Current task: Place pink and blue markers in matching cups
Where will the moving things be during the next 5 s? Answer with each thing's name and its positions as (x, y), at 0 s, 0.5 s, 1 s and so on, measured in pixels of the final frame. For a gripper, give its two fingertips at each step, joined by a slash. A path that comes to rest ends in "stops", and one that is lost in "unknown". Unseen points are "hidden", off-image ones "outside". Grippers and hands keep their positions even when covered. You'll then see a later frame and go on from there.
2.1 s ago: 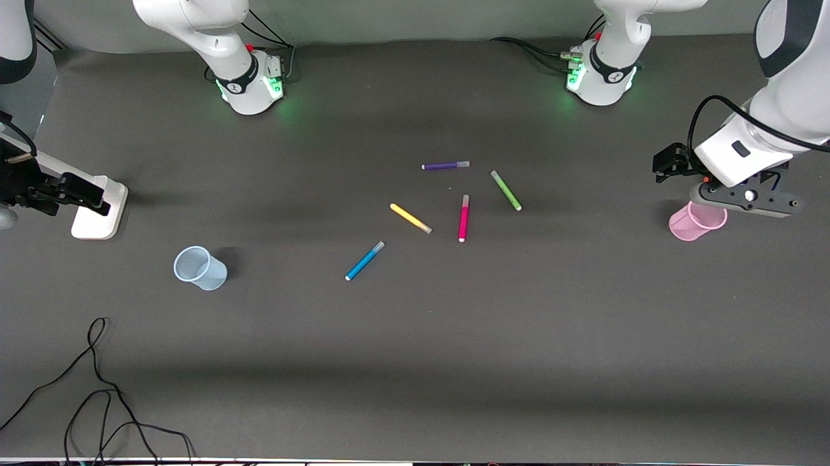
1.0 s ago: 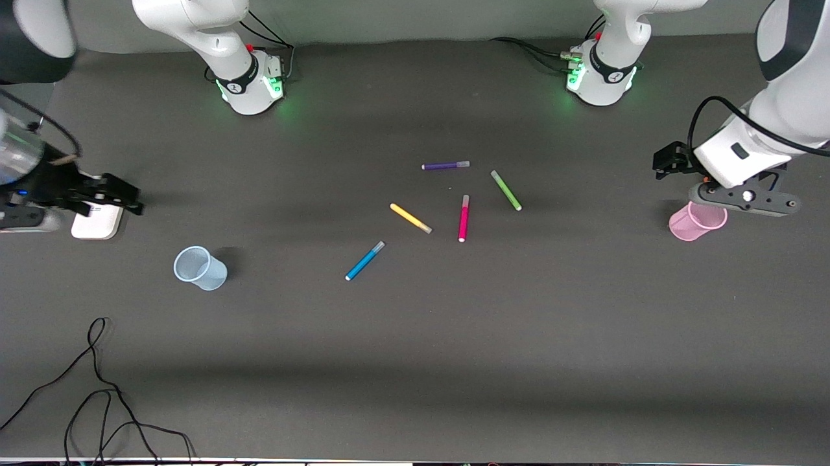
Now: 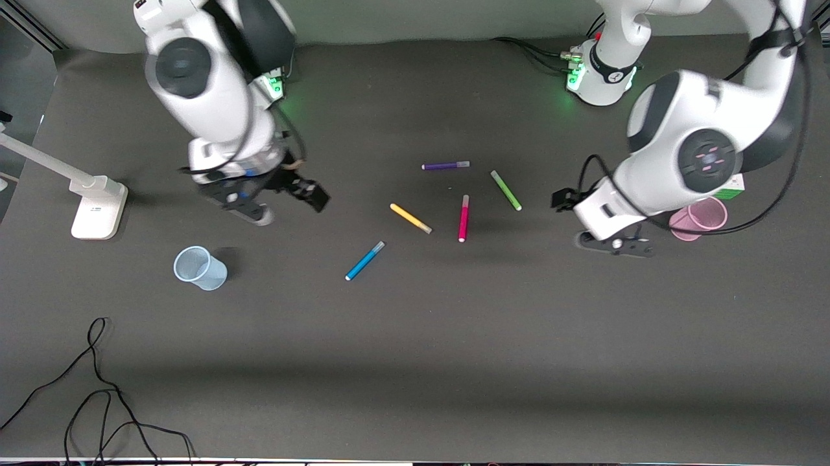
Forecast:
pink marker: (463, 219) (463, 219) (463, 219) (463, 219) hidden hidden hidden hidden hidden (668, 210) (690, 214)
blue marker: (364, 261) (364, 261) (364, 261) (364, 261) (364, 261) (364, 261) (364, 261) (364, 261) (361, 259) (349, 257) (276, 251)
robot's left gripper: (562, 208)/(604, 214) (507, 233)/(545, 237) (471, 239)/(505, 241) (461, 228)/(494, 226) (453, 224)/(483, 221) (456, 222)/(475, 221) (465, 225)/(471, 224) (503, 223)/(510, 223) (580, 209)/(588, 210) (668, 214)/(676, 217) (711, 219)/(717, 224)
robot's right gripper: (282, 190)/(319, 208) (325, 181)/(355, 203) (346, 192)/(372, 215) (359, 211)/(381, 233) (359, 222)/(381, 244) (360, 231)/(381, 253) (362, 235)/(382, 256) (368, 243)/(378, 253) (371, 247)/(375, 251) (363, 244)/(368, 248) (309, 238)/(315, 241)

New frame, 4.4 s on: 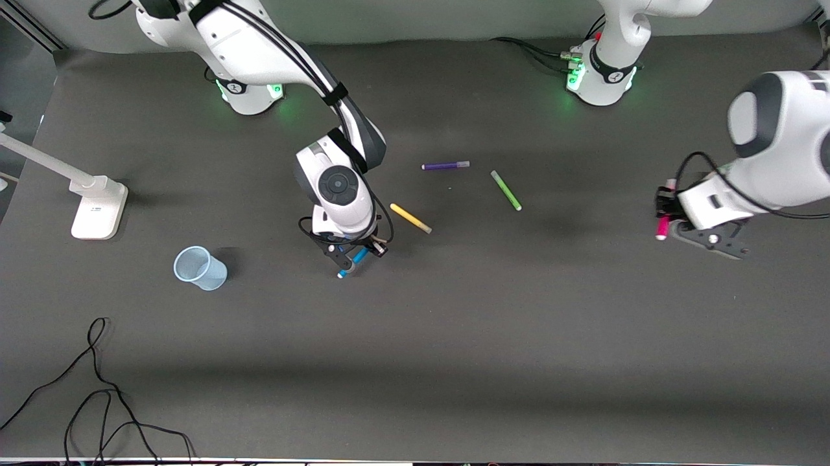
pink marker: (665, 210) (687, 214) (710, 218) (725, 220) (719, 214) (710, 212) (691, 220) stops
blue marker: (358, 258) (284, 252) (211, 246) (151, 240) (145, 235) (160, 240) (175, 238) (185, 239) (191, 248) (194, 254) (197, 257)
robot's left gripper: (661, 213)/(669, 216) (707, 219)/(713, 225) (720, 217)/(725, 224) (710, 221)/(713, 228) (706, 212)/(709, 219) (698, 211)/(702, 218) (701, 200)/(715, 230) (729, 197)/(749, 234) (727, 181)/(764, 213) (694, 179)/(745, 196) (660, 171)/(715, 180)
robot's right gripper: (366, 245)/(371, 249) (318, 238)/(324, 242) (217, 232)/(224, 234) (145, 218)/(153, 218) (140, 213)/(147, 212) (154, 223)/(160, 222) (169, 220)/(175, 220) (178, 221)/(184, 221) (183, 231)/(188, 230) (181, 233)/(190, 233) (162, 241)/(192, 239)

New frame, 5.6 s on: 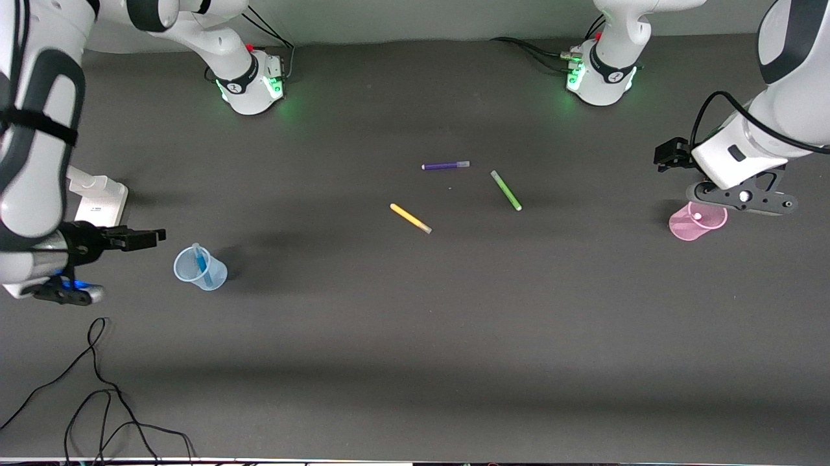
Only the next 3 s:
robot's left gripper: (663, 167)/(716, 175) (664, 167)/(717, 175) (667, 169)/(720, 176) (684, 168)/(742, 175) (693, 175)/(749, 182) (699, 178)/(734, 182) (715, 180)/(716, 180)
robot's right gripper: (128, 230)/(164, 234) (116, 219)/(157, 226) (91, 204)/(133, 210) (72, 192)/(113, 198) stops

